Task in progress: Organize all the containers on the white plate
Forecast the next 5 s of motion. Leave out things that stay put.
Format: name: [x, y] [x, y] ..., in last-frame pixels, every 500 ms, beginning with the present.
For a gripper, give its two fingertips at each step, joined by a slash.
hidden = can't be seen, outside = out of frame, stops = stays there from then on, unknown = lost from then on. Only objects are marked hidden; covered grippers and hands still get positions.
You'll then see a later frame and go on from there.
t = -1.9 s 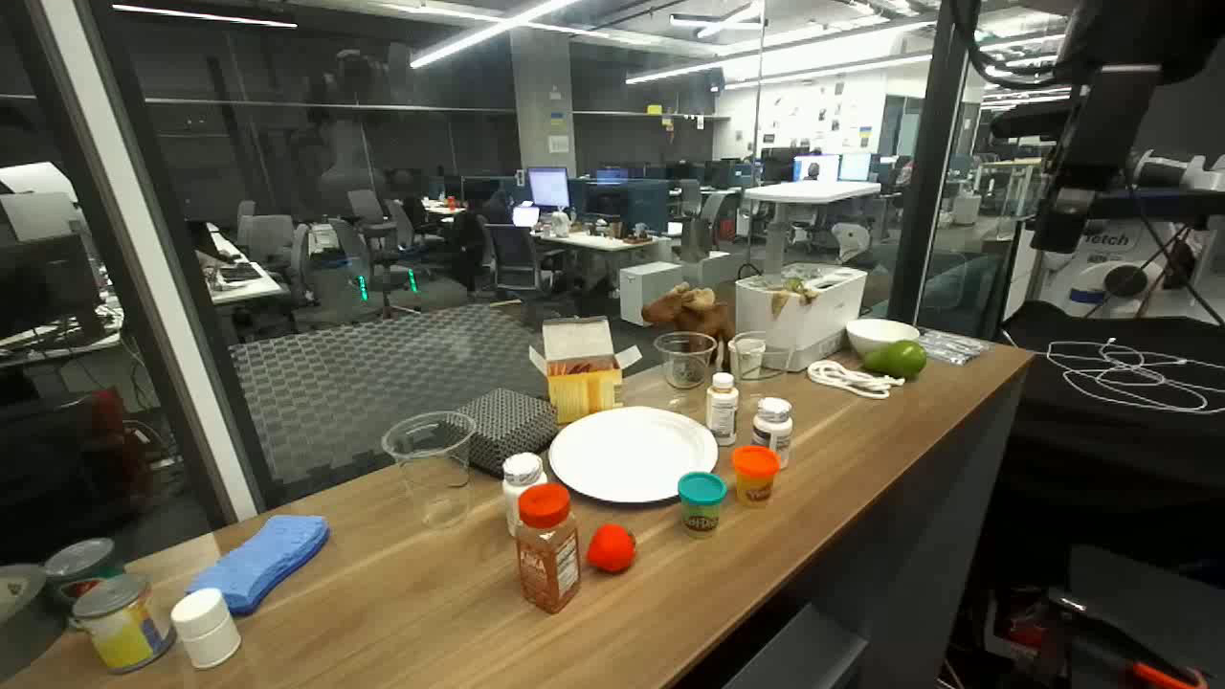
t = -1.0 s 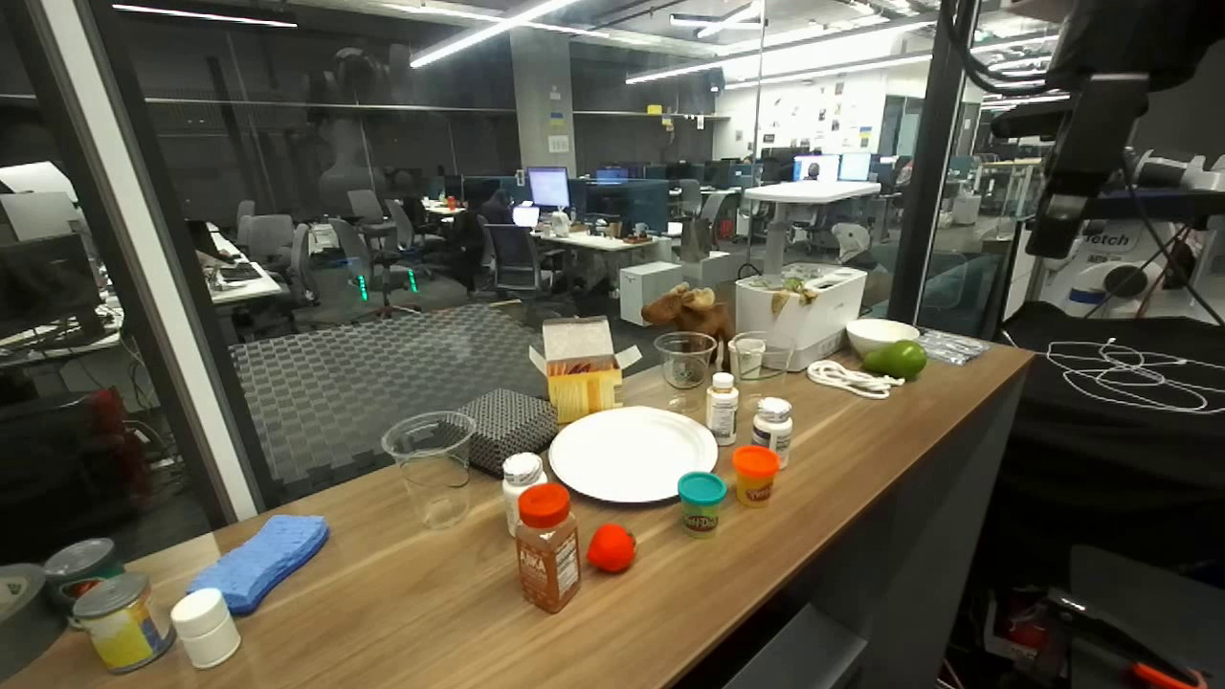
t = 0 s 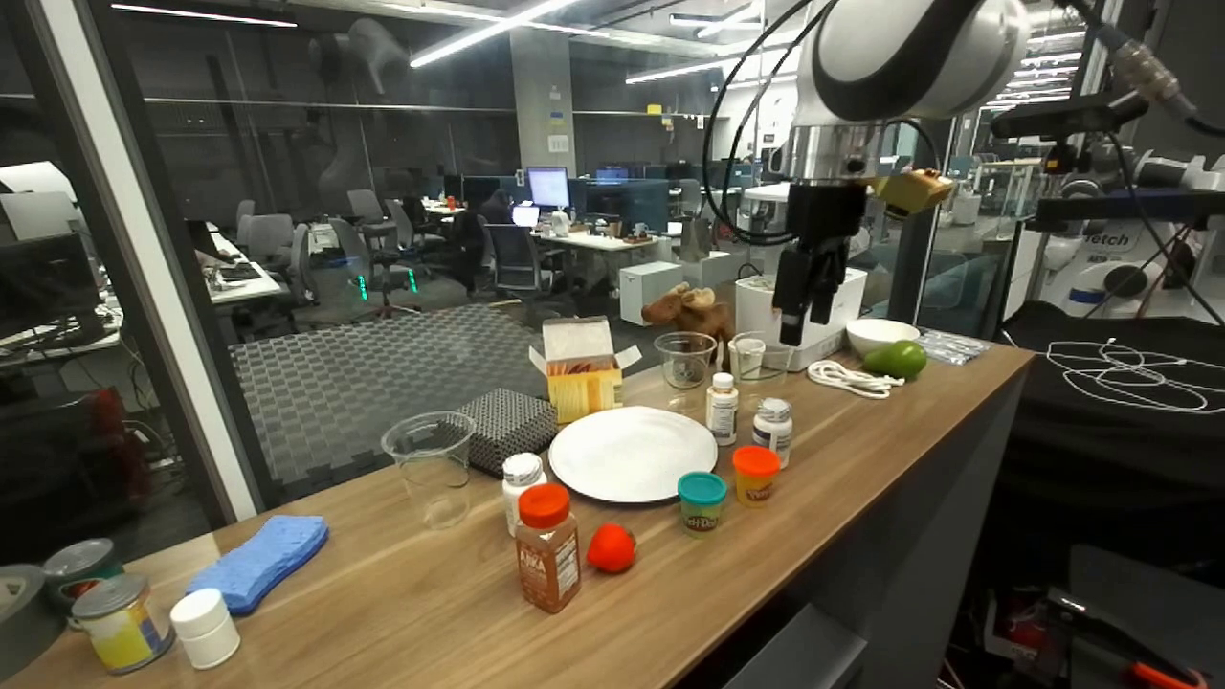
slim white pill bottle: [722, 410] [722, 410] [722, 410] [722, 410] [723, 409] [725, 408] [723, 410] [725, 405] [723, 390] [697, 401] [671, 411]
gripper: [818, 324]/[793, 345] [777, 345]/[751, 366] [760, 370]/[733, 389] [734, 371]/[707, 389] [723, 383]/[711, 392] [734, 370]/[715, 388] [745, 373]/[721, 396] [737, 382]/[726, 393] [734, 369]/[725, 377] [717, 334]/[708, 342] [699, 391]/[691, 402]

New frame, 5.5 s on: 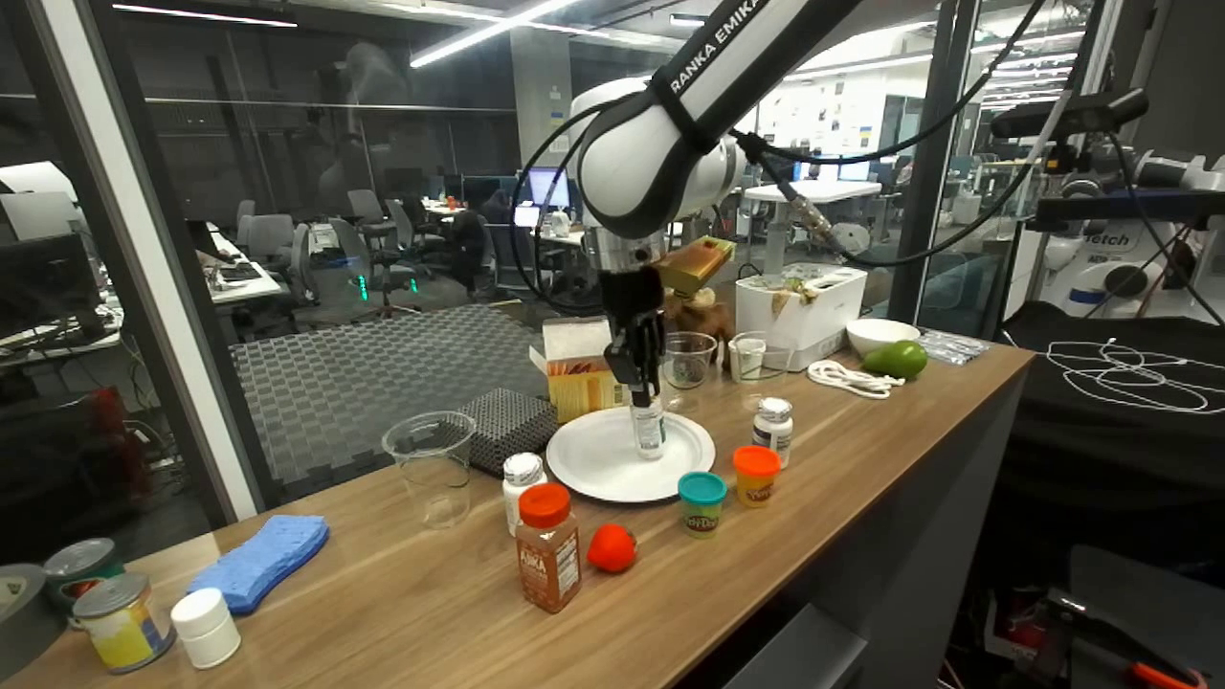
slim white pill bottle: [647, 421] [614, 408] stops
gripper: [653, 395]/[645, 406] [619, 379]/[611, 389] [617, 388]/[603, 400] [633, 329]/[602, 352] [740, 259]/[706, 273] [827, 277]/[790, 279] [830, 286]/[793, 288] [814, 326]/[771, 332] [823, 379]/[777, 391] [803, 399]/[758, 413] [786, 408]/[759, 417]

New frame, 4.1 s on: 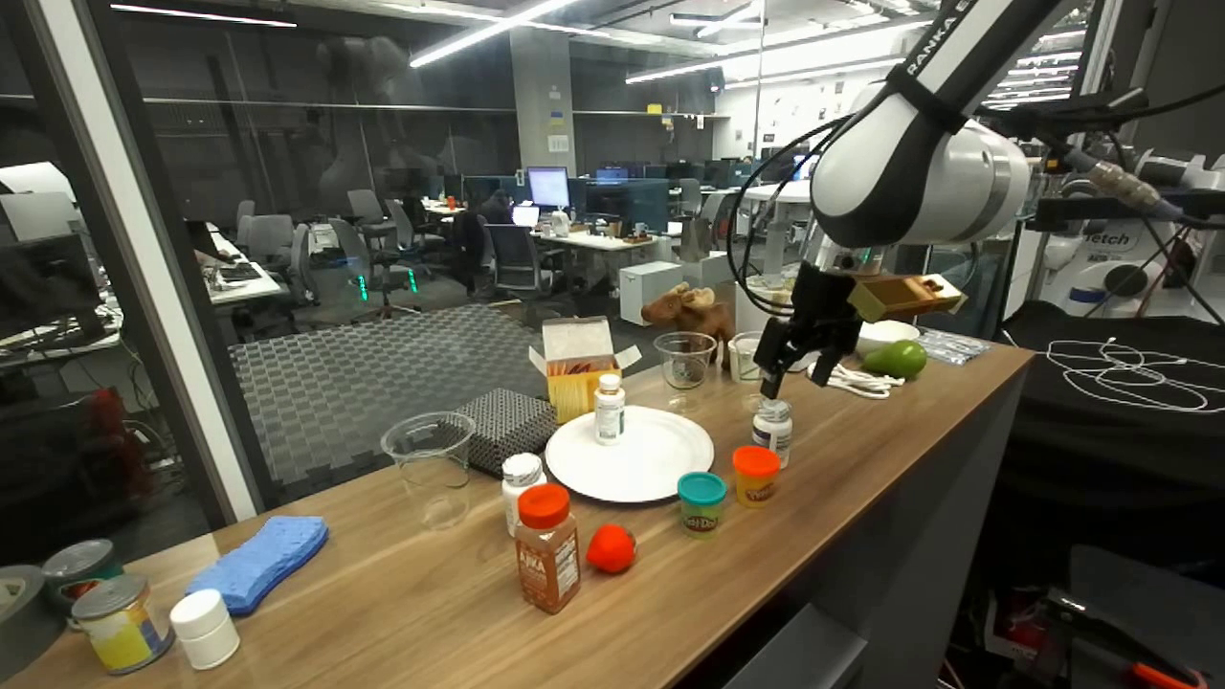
wide white pill bottle: [771, 433] [771, 432] [770, 431] [771, 431] [776, 433] [781, 436] [782, 435] [778, 432] [732, 416] [673, 393] [655, 400]
gripper: [816, 386]/[770, 398] [801, 401]/[756, 416] [784, 406]/[758, 415] [787, 384]/[741, 399] [792, 393]/[745, 408] [811, 401]/[762, 420] [806, 421]/[769, 436] [797, 420]/[769, 432] [751, 409]/[721, 420] [689, 382]/[662, 393] [669, 396]/[643, 405]

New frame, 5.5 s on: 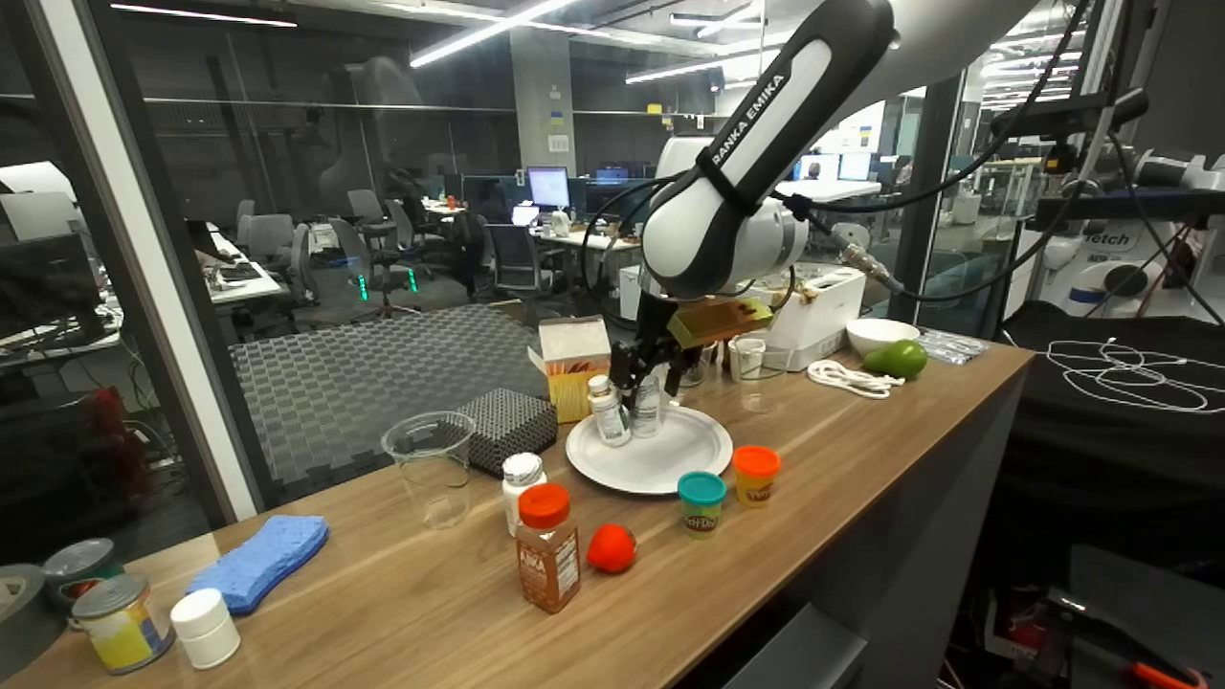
orange-lidded Play-Doh tub: [754, 475] [754, 475] [754, 475] [754, 475] [754, 475] [754, 475] [754, 475] [756, 476] [756, 473] [734, 442] [695, 408]
gripper: [668, 396]/[630, 409] [664, 392]/[618, 409] [671, 383]/[624, 402] [741, 395]/[693, 418] [800, 423]/[751, 449] [814, 442]/[766, 468] [802, 452]/[759, 479] [779, 456]/[744, 485] [767, 469]/[748, 486] [744, 438]/[725, 453] [706, 407]/[686, 420]

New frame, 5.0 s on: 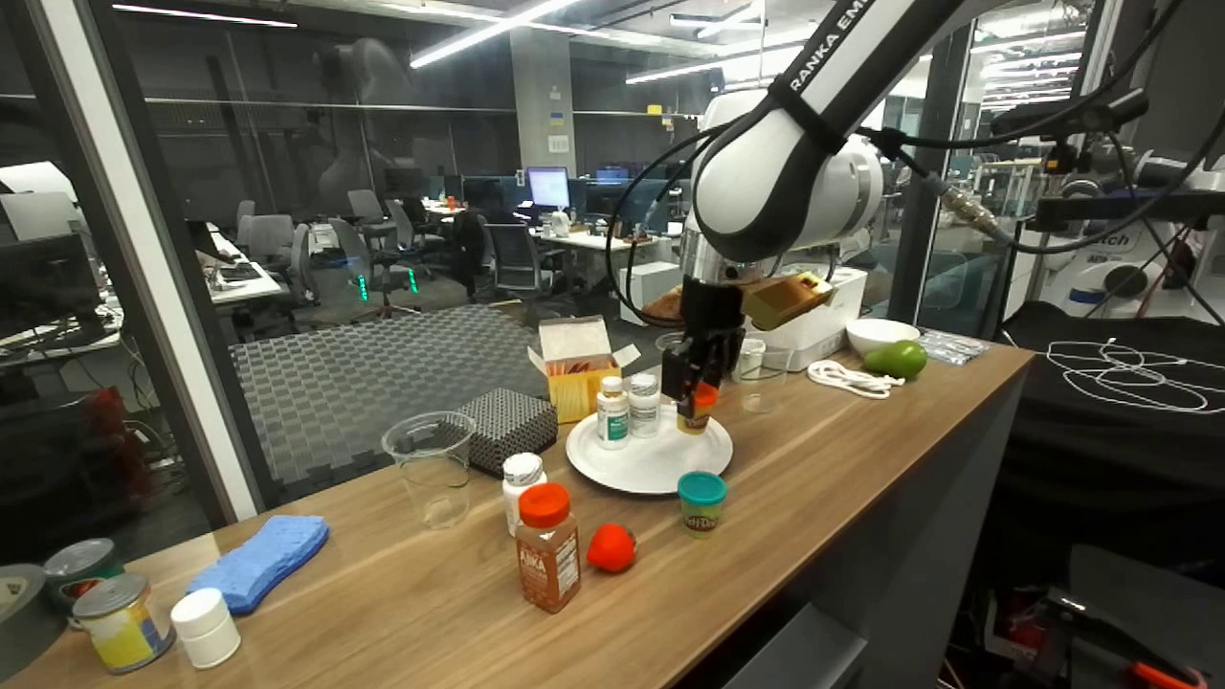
teal-lidded Play-Doh tub: [702, 501] [702, 501] [702, 501] [702, 502] [702, 502] [702, 503] [702, 503] [701, 502] [700, 502] [668, 475] [633, 443]
gripper: [706, 407]/[686, 420] [697, 417]/[678, 429] [696, 405]/[663, 424] [704, 388]/[665, 411] [744, 441]/[703, 475] [725, 475]/[681, 516] [736, 465]/[694, 506] [733, 483]/[692, 525] [710, 502]/[685, 529] [696, 488]/[675, 510] [642, 439]/[619, 458]

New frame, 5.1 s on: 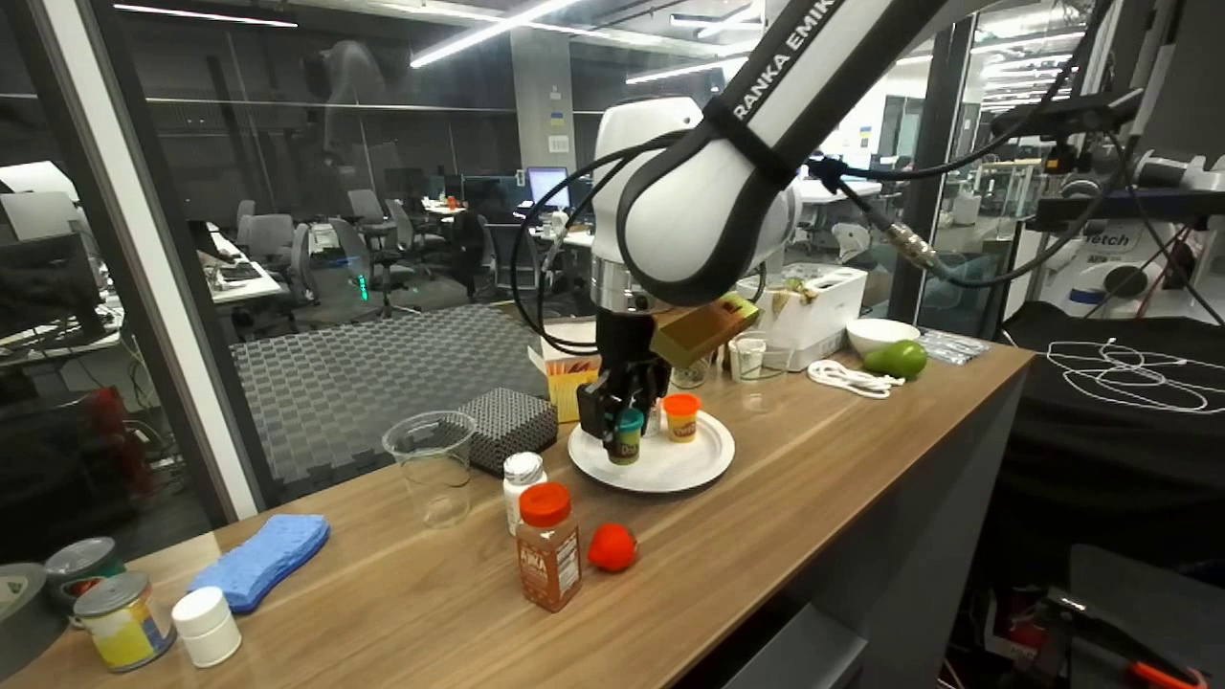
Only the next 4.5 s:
gripper: [636, 436]/[613, 454] [635, 445]/[612, 459] [631, 446]/[595, 468] [606, 418]/[560, 450] [594, 379]/[546, 417] [610, 415]/[552, 454] [595, 392]/[528, 427] [597, 427]/[526, 456] [585, 459]/[515, 489] [569, 468]/[501, 499]

